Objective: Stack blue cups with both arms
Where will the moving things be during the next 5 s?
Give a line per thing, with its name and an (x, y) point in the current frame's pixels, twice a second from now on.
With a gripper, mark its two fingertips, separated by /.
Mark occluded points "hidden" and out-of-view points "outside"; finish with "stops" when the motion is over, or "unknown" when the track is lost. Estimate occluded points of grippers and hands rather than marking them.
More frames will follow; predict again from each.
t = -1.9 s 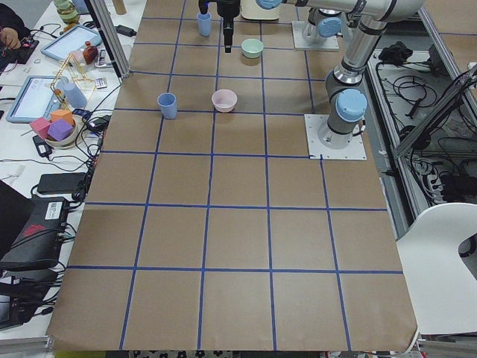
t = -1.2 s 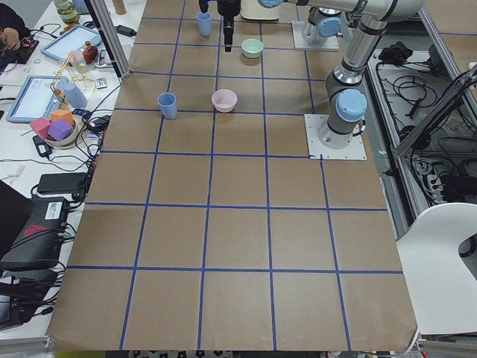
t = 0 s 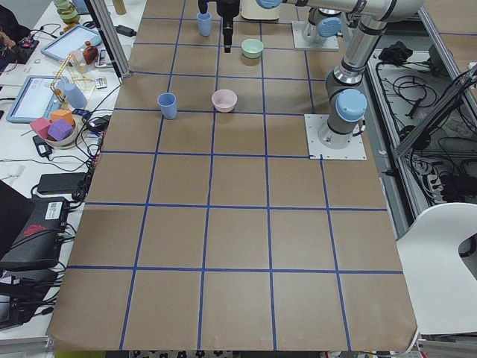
blue cup: (168, 106) (168, 106) (168, 106) (167, 105) (166, 105) (173, 95) (193, 72) (206, 67) (210, 68) stops
robot's left gripper: (226, 55)/(226, 40) (192, 70)/(193, 54) (167, 90)/(170, 75) (167, 98)/(171, 85) (168, 100)/(170, 93) (169, 87)/(169, 87) (190, 57)/(190, 57) (208, 59)/(208, 59) (211, 60)/(211, 57) (204, 56)/(206, 43) (206, 52)/(207, 38)

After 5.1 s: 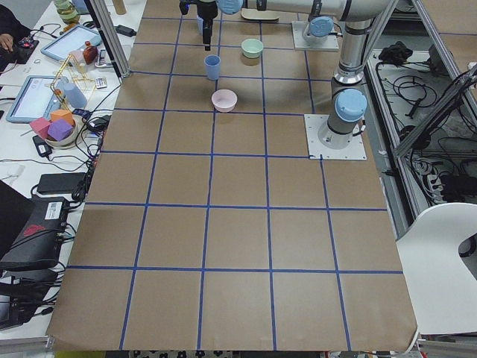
blue cup: (204, 24) (204, 24) (204, 24) (204, 24) (203, 22) (201, 21) (201, 22) (205, 34) (208, 44) (211, 52) (212, 57)
robot's left gripper: (208, 51)/(210, 37) (217, 49)/(219, 35) stops
robot's right gripper: outside (200, 8)/outside (202, 15)/(201, 6) (205, 19)/(205, 9) (206, 20)/(206, 15) (204, 14)/(204, 14) (202, 13)/(203, 13) (207, 24)/(208, 24) (212, 39)/(213, 39) (214, 44)/(214, 44) (210, 42)/(212, 37)

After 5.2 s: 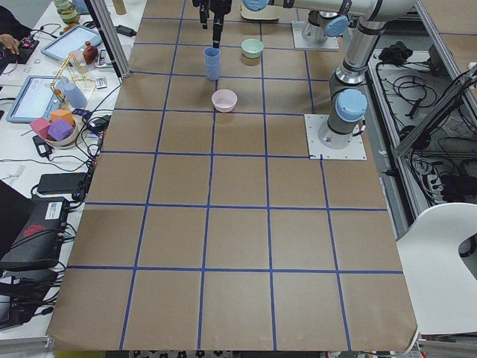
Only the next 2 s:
robot's right gripper: (207, 31)/(209, 22) outside outside stops

